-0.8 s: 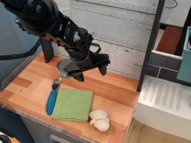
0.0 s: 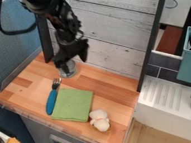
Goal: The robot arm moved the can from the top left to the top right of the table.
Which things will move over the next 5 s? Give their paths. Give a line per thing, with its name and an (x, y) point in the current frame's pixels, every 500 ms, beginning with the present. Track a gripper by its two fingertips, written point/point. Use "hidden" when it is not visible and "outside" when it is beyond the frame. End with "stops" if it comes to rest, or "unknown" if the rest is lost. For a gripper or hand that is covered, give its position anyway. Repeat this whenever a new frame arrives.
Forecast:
tin can: (67, 68) (67, 68) (67, 68) (67, 68) (67, 68) (72, 71) (81, 76) (93, 83) (105, 90) (117, 97) (120, 99)
fork with blue handle: (53, 97) (53, 97) (53, 97) (53, 97) (53, 97) (53, 97) (54, 98) (57, 101) (59, 104) stops
green cloth: (73, 105) (73, 105) (73, 105) (73, 105) (73, 105) (73, 105) (74, 107) (76, 110) (79, 114) stops
white plush toy: (100, 120) (100, 120) (100, 120) (100, 120) (100, 120) (100, 120) (101, 121) (104, 123) (107, 125) stops
black robot gripper: (68, 73)/(84, 62) (59, 67)/(71, 54) (50, 61)/(57, 47) (50, 67)/(56, 55) (51, 72)/(57, 61) (59, 76)/(66, 65) (68, 82)/(76, 70) (80, 88)/(89, 75) (92, 94)/(102, 81) (103, 97)/(114, 85) (103, 94)/(116, 82)

